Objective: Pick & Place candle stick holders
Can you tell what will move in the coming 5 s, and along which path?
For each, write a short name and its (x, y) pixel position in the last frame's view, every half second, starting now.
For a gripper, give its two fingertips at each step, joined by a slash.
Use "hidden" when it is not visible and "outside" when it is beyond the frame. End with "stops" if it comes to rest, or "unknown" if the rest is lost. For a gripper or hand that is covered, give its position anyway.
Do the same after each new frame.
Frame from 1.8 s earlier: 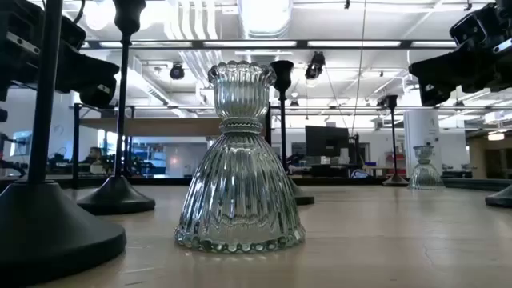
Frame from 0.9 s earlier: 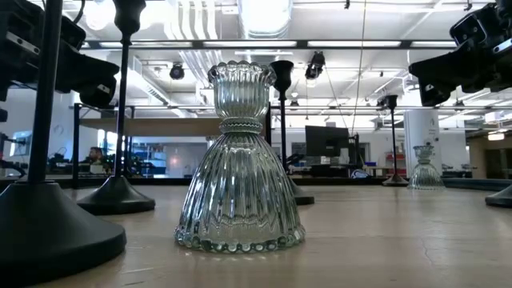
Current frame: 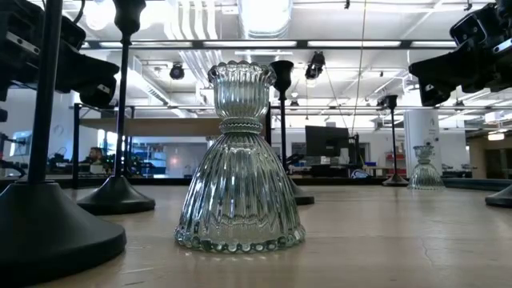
robot's right gripper: (410, 70)/(410, 70) (401, 53)/(401, 53) (414, 3)/(414, 3) (381, 13)/(381, 13) (382, 73)/(385, 72) (394, 87)/(403, 85) (403, 104)/(413, 103) (408, 122)/(418, 121) (406, 130)/(415, 129) (400, 119)/(410, 122) (391, 121)/(398, 123)

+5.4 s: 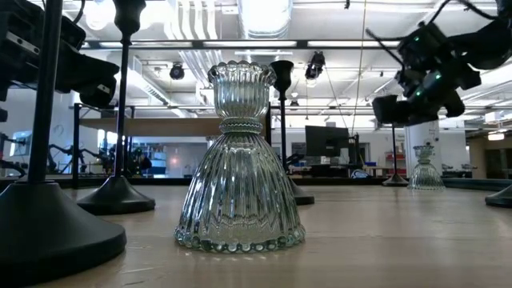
black metal candlestick holder: (394, 142) (394, 142) (394, 142) (400, 142) (387, 121) (360, 86) (314, 47) (276, 44) (253, 61) (244, 78) (243, 93)
robot's right gripper: (394, 127)/(404, 126) (389, 133)/(406, 131) (391, 134)/(408, 131) (397, 132)/(403, 131) (397, 129)/(398, 129) (359, 82)/(359, 82) (314, 31)/(314, 31) (271, 35)/(271, 35) (251, 46)/(251, 46) (241, 65)/(241, 65) (243, 78)/(243, 78)

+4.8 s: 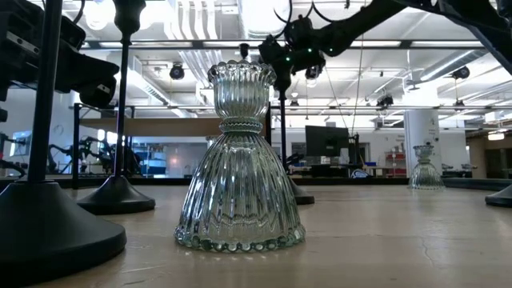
robot's right gripper: (242, 77)/(242, 77) (243, 79)/(243, 79) (243, 80)/(244, 81) (243, 80)/(245, 84) (255, 74)/(258, 80) (282, 61)/(282, 69) (327, 14)/(321, 28) (409, 16)/(403, 30) (479, 46)/(470, 59) outside outside

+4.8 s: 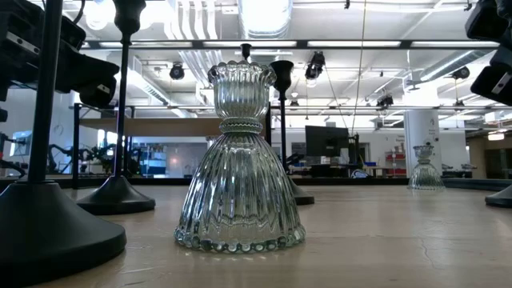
black metal candlestick holder: (509, 108) (509, 108) (509, 108) (509, 108) (509, 108) (509, 108) hidden (504, 54) (445, 43) (402, 35) (359, 27)
robot's left gripper: (115, 82)/(114, 81) (115, 82)/(114, 80) (115, 82)/(114, 81) (115, 82)/(114, 81) (115, 82)/(114, 81) (115, 82)/(114, 81) (115, 82)/(114, 81) (115, 82)/(114, 80) (115, 82)/(114, 81) (115, 82)/(114, 81) (124, 54)/(123, 53)
robot's right gripper: outside outside outside outside/(507, 51) outside/(505, 58) outside/(508, 64) outside/(510, 46) (473, 19)/(473, 19) outside outside outside

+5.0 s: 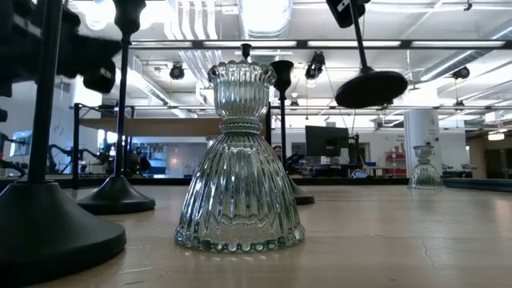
black metal candlestick holder: (359, 27) (339, 12) (311, 3) (280, 2) (264, 3) (251, 4) (249, 5) (251, 6) (235, 24) (215, 47) (204, 72)
robot's left gripper: (124, 54)/(123, 53) outside outside (245, 2)/outside outside outside outside outside outside (210, 20)/(211, 19) (205, 60)/(205, 60)
robot's right gripper: outside outside outside outside outside outside outside outside outside (339, 4)/(335, 14) (345, 28)/(344, 34)

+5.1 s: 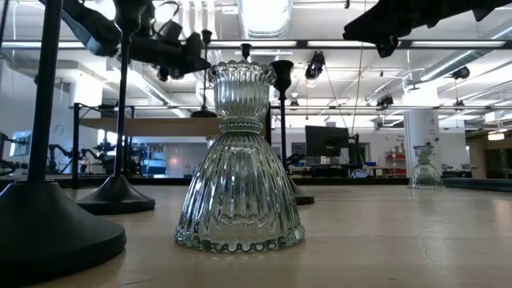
black metal candlestick holder: (205, 78) (214, 90) stops
robot's left gripper: (206, 65)/(207, 65) (215, 76)/(215, 76) (215, 77)/(216, 77) (217, 78)/(217, 78) (218, 80)/(218, 80) (216, 88)/(218, 88) (211, 80)/(213, 79) (197, 75)/(198, 74) (145, 35)/(144, 31) (88, 40)/(85, 35) (28, 53)/(27, 53)
robot's right gripper: (344, 31)/(343, 36) (343, 36)/(342, 40) (342, 37)/(341, 41) (342, 36)/(341, 41) (342, 37)/(341, 40) (342, 37)/(341, 42) (343, 40)/(343, 44) stops

